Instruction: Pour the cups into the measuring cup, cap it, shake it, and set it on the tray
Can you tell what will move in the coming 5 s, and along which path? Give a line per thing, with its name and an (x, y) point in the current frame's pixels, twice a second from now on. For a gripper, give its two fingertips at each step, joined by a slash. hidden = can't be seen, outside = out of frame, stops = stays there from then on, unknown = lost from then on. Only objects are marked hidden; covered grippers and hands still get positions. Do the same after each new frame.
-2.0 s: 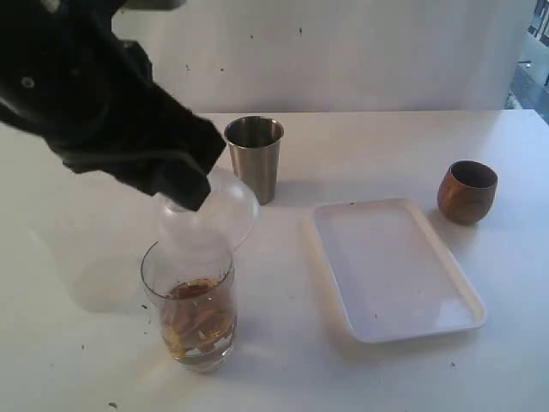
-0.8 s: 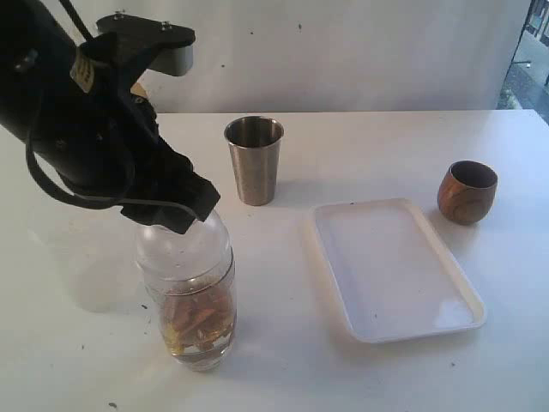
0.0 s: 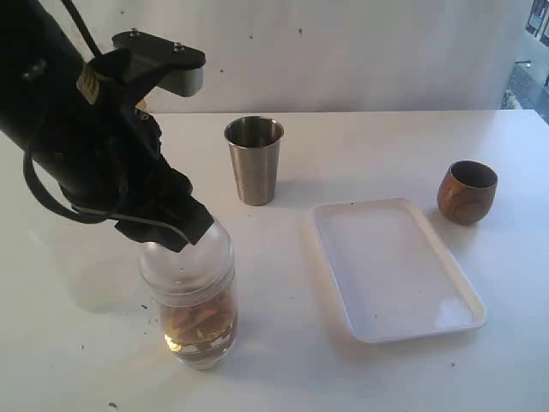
robot's left gripper: (154, 218)/(188, 241) (149, 209)/(200, 242) (183, 152)/(201, 164) (183, 208)/(183, 209) (193, 221)/(193, 221) (203, 194)/(203, 194) (199, 208)/(199, 208) (199, 225)/(199, 225) (197, 192)/(211, 204) (125, 77)/(201, 116) (83, 153)/(163, 203)

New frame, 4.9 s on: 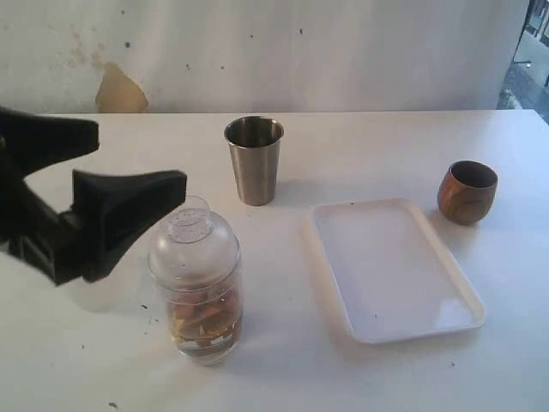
clear domed shaker lid: (194, 250) (194, 250) (194, 250) (204, 246) (212, 242) (220, 240) (180, 200) (63, 89) (1, 75) (4, 141) (11, 162)
clear measuring cup: (199, 299) (199, 299) (199, 299) (208, 294) (215, 289) (223, 288) (182, 254) (63, 158) (0, 107) hidden hidden
robot's left gripper: (98, 131)/(181, 179) (84, 260)/(153, 324) (122, 277)/(185, 343) (178, 273)/(237, 336) (209, 265)/(267, 321) (215, 261)/(264, 304) (216, 233)/(268, 277) (60, 79)/(139, 115) outside outside outside

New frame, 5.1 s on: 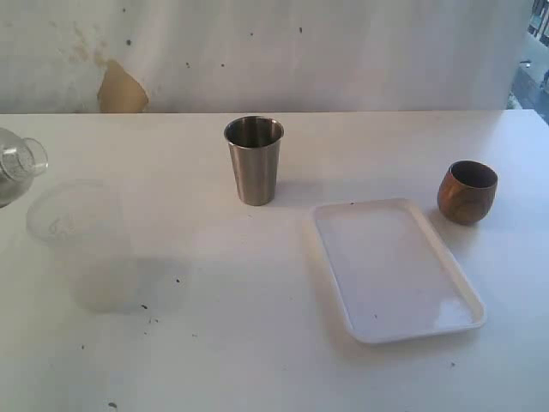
clear domed shaker lid: (12, 166) (12, 158) (11, 151) (12, 145) (16, 142) (19, 138) (20, 139) (21, 140) (21, 140) (21, 140) (25, 149)

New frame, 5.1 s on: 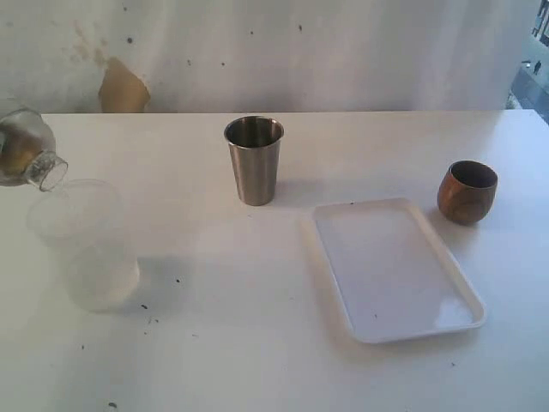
clear domed shaker lid: (26, 151) (27, 161) (28, 163) (28, 158) (28, 153) (29, 148) stops
clear measuring cup: (0, 124) (0, 125) (0, 124) (0, 118) (1, 112) (4, 103) (6, 103) stops
robot's left gripper: outside outside outside outside (4, 51)/outside (8, 43)/outside stops

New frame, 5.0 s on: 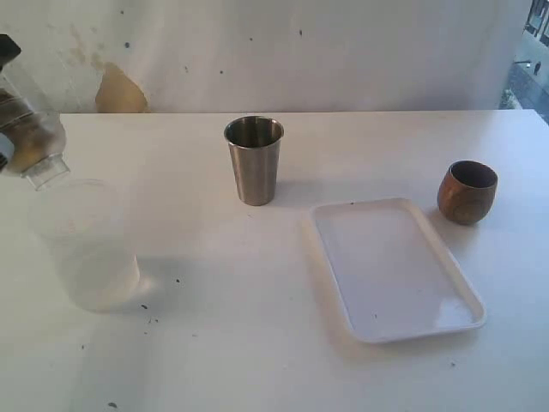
clear domed shaker lid: (33, 148) (33, 152) (33, 154) (33, 147) (33, 147) (34, 98) hidden hidden hidden (401, 117) (390, 163)
clear measuring cup: (8, 100) (12, 101) (14, 102) (8, 99) (8, 99) (2, 79) (0, 39) (64, 48) (244, 109) (392, 195) (381, 223)
robot's left gripper: (11, 42)/outside (24, 51)/outside (21, 48)/outside (9, 41)/outside (9, 40)/outside (1, 22)/outside outside outside (277, 82)/(334, 103) (379, 158)/(434, 185) (374, 157)/(434, 187)

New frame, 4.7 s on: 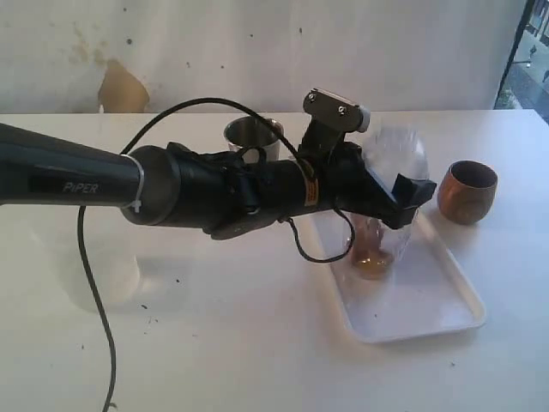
clear domed shaker lid: (395, 158) (387, 167) stops
robot's left gripper: (373, 160)/(432, 190) (379, 124)/(442, 157) outside outside outside outside stops

